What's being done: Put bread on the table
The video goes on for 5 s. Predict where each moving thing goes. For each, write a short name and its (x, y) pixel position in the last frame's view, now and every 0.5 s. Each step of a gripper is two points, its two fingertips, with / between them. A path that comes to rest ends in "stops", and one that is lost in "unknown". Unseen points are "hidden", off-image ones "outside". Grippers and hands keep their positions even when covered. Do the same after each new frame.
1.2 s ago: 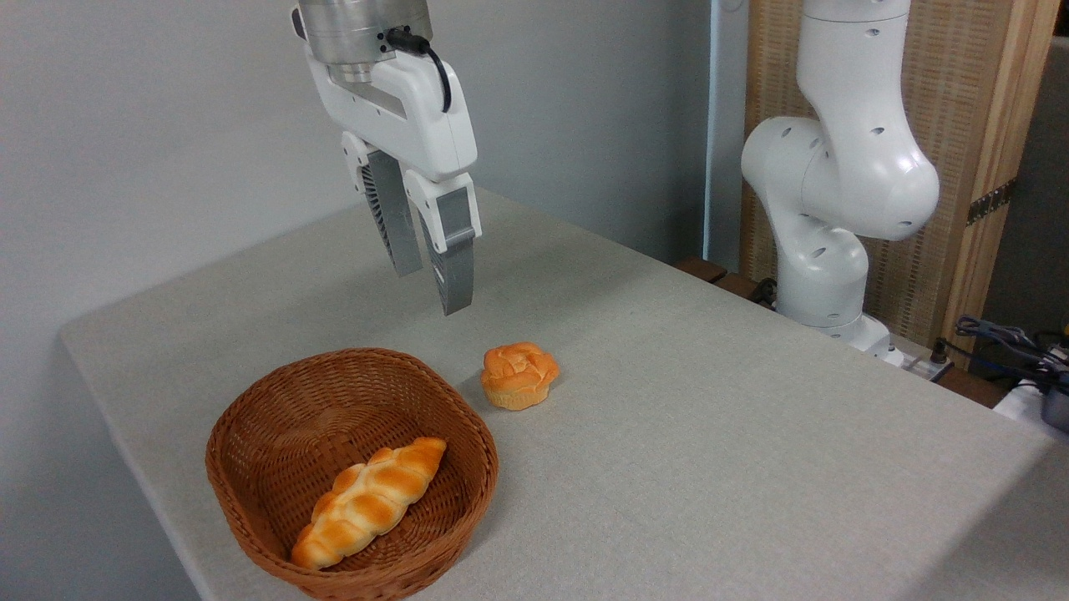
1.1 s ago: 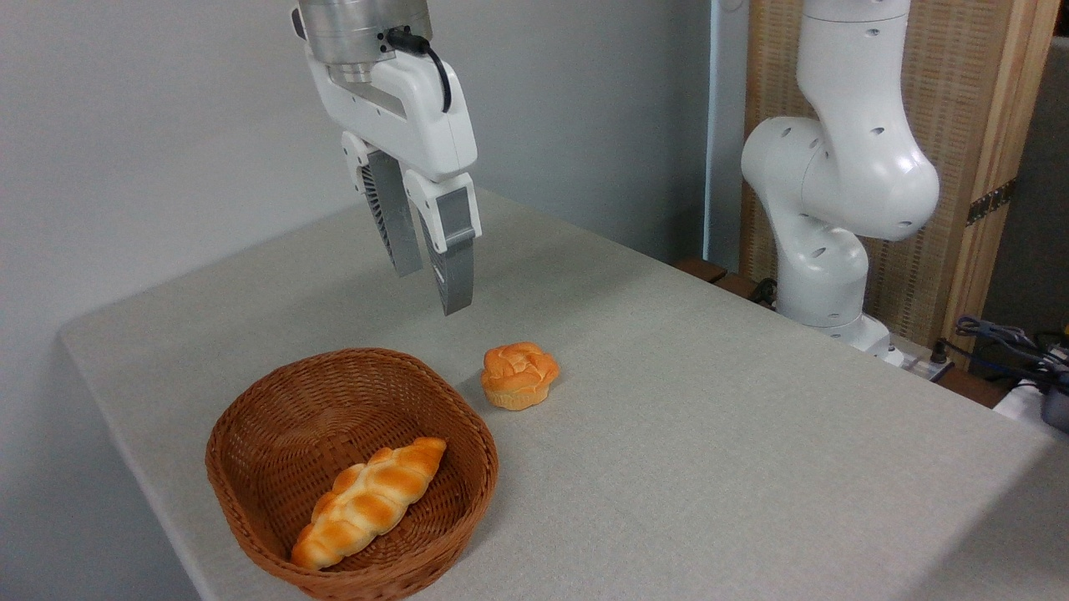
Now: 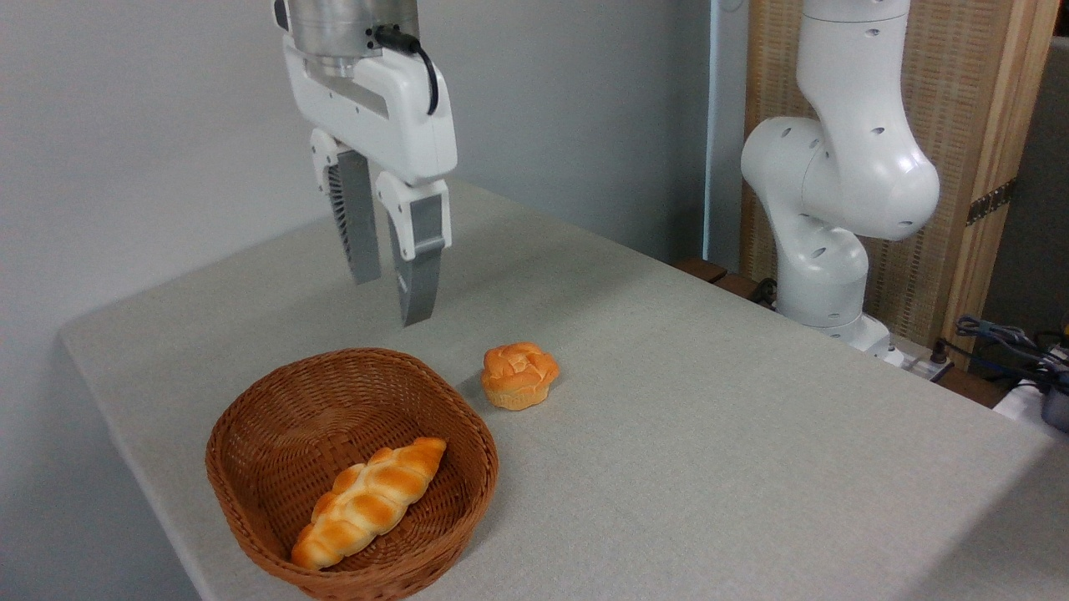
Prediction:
long braided bread: (369, 501) (369, 501) (369, 501) (368, 501) (362, 498) (354, 494) (354, 494) (355, 496) (359, 499) (357, 498) (352, 459)
robot gripper: (368, 280)/(416, 322) (329, 395)/(387, 441) (349, 454)/(418, 489) (351, 474)/(418, 510) (343, 479)/(409, 515) (334, 481)/(399, 518) (322, 472)/(384, 509) (323, 475)/(387, 513) (333, 486)/(394, 521) (341, 487)/(383, 513) (335, 446)/(374, 470)

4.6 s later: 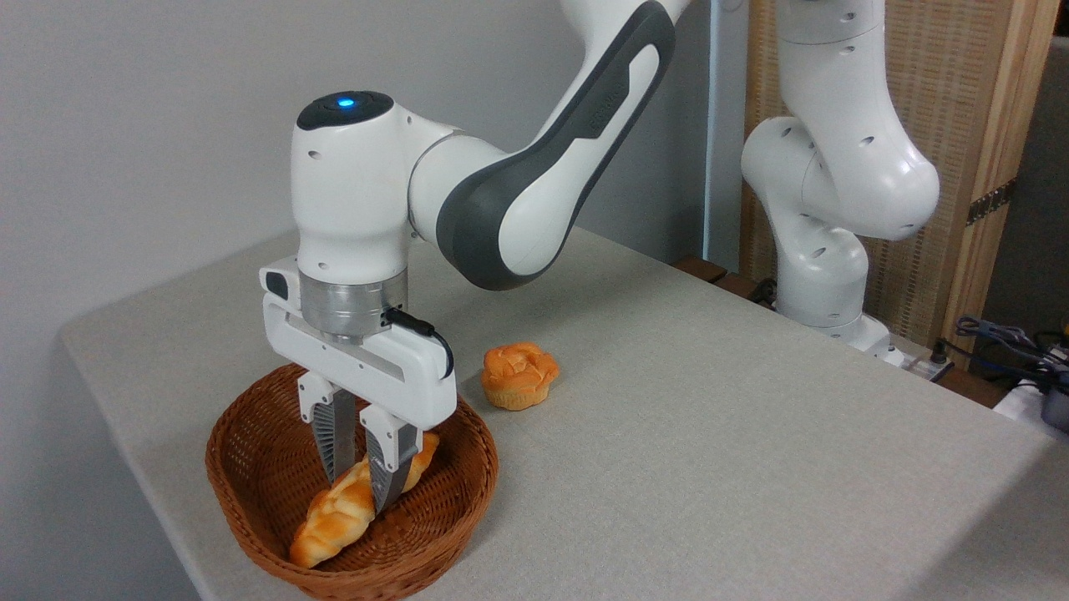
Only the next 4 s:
long braided bread: (357, 498) (351, 449) (466, 351) (577, 385) (603, 405) (606, 421) stops
robot gripper: (341, 486)/(381, 513) (334, 436)/(372, 459) (448, 336)/(479, 364) (556, 373)/(587, 402) (563, 373)/(596, 405) (544, 363)/(582, 399) (508, 341)/(551, 379) (462, 311)/(509, 348) (416, 281)/(468, 318)

